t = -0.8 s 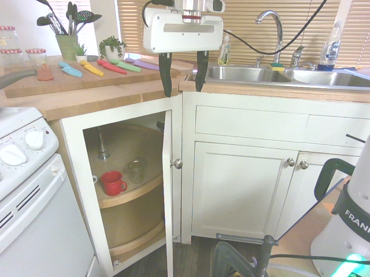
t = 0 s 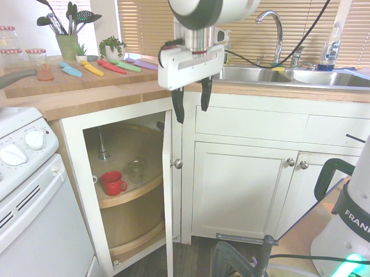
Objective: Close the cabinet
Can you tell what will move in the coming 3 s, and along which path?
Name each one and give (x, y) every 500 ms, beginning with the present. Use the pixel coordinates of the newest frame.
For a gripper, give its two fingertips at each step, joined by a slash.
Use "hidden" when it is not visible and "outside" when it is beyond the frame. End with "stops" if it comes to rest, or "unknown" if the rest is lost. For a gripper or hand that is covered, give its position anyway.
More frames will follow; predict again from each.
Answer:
white cabinet door with metal knob: (168, 194) (168, 194) (168, 194) (168, 194) (168, 194) (164, 195) (158, 195)
robot gripper: (181, 123)/(205, 111) (180, 134)/(200, 122) (180, 146)/(195, 133) (180, 150)/(190, 140) (180, 149)/(186, 144) (172, 149)/(176, 146) (162, 149)/(165, 147)

